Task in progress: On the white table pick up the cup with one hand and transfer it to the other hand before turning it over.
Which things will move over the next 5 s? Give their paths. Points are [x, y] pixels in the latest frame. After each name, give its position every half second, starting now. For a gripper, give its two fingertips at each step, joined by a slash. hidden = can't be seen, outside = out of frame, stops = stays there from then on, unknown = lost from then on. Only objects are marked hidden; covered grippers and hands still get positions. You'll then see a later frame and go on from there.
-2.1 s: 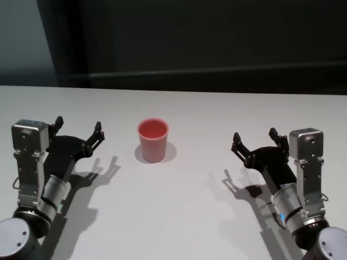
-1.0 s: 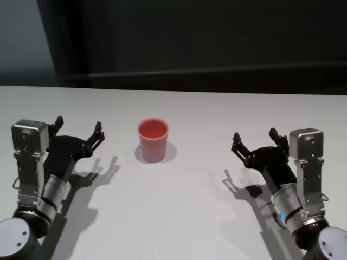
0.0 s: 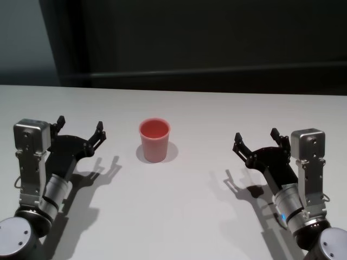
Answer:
robot's left gripper: [64, 119]/[99, 124] [64, 119]/[99, 124] [64, 119]/[99, 124] [64, 119]/[99, 124] [64, 119]/[99, 124] [64, 119]/[99, 124] [64, 116]/[99, 123] [60, 102]/[95, 115] [67, 85]/[99, 108] [92, 77]/[116, 109] [115, 80]/[128, 116]

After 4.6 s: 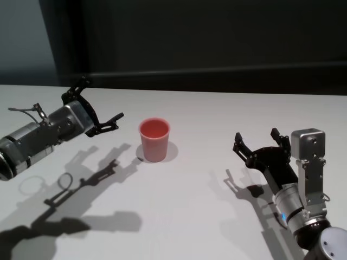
pink plastic cup: [153, 140] [153, 140] [153, 140] [153, 140] [153, 140] [153, 140] [153, 140] [153, 140] [153, 140] [155, 136] [156, 132]
robot's left gripper: [97, 76]/[119, 110] [119, 81]/[129, 118] [133, 93]/[133, 130] [141, 102]/[134, 136] [149, 113]/[135, 144] [153, 125]/[134, 153] [157, 129]/[135, 154] [159, 130]/[137, 153] [156, 138]/[139, 156] [153, 146]/[143, 156] [153, 144]/[150, 148]

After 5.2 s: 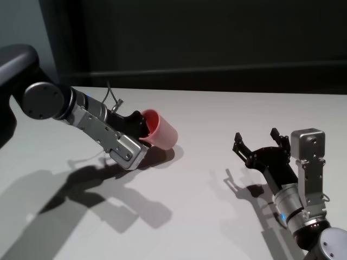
pink plastic cup: [157, 130] [157, 100] [162, 80] [174, 75] [184, 70] [184, 65] [183, 60] [183, 56] stops
robot's left gripper: [154, 141]/[152, 144] [162, 121]/[162, 123] [166, 87]/[166, 89] [178, 83]/[179, 85] [190, 81]/[191, 84] [188, 71]/[189, 73] stops
robot's right gripper: [238, 133]/[272, 130] [238, 133]/[272, 130] [238, 133]/[272, 130] [238, 133]/[272, 130] [238, 133]/[272, 130] [238, 133]/[272, 130] [238, 133]/[272, 130] [237, 133]/[271, 130] [226, 130]/[258, 128] [215, 125]/[242, 128] [214, 114]/[231, 124]

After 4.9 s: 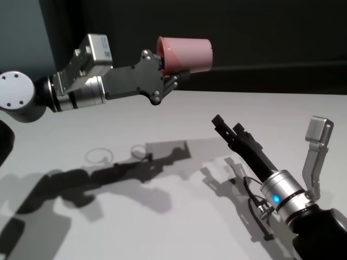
robot's right gripper: [214, 117]/[234, 125] [214, 103]/[223, 116] [212, 91]/[215, 104] [215, 82]/[213, 94] [218, 73]/[212, 85] [213, 64]/[206, 76] [212, 57]/[204, 70] [214, 52]/[205, 65] [215, 51]/[205, 64] [214, 55]/[204, 68] [213, 53]/[202, 66]

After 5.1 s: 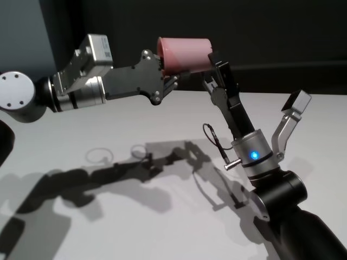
robot's right gripper: [213, 52]/[202, 65] [212, 48]/[201, 61] [206, 46]/[195, 59] [201, 44]/[191, 58] [201, 44]/[191, 57] stops

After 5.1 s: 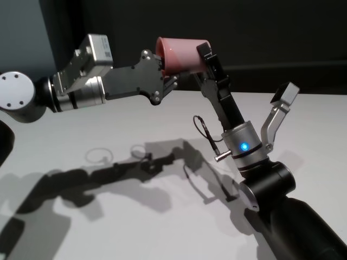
pink plastic cup: [183, 56] [179, 59] [179, 59] [182, 57] [189, 55] [202, 53] [214, 52] [224, 53] [234, 54] [239, 55] [239, 55]
robot's left gripper: [190, 68]/[191, 72] [191, 64]/[194, 76] [190, 56]/[197, 84] [188, 51]/[197, 89] [188, 50]/[197, 90] [187, 50]/[197, 90] [187, 50]/[197, 90] [187, 50]/[197, 90] [186, 49]/[196, 89] [166, 40]/[181, 78] [112, 31]/[138, 60]
robot's right gripper: [199, 46]/[191, 56] [199, 46]/[191, 56] [199, 46]/[191, 56] [201, 45]/[193, 55] [207, 43]/[199, 54] [220, 41]/[211, 51] [234, 40]/[225, 50] [249, 42]/[239, 52] [258, 45]/[248, 54] stops

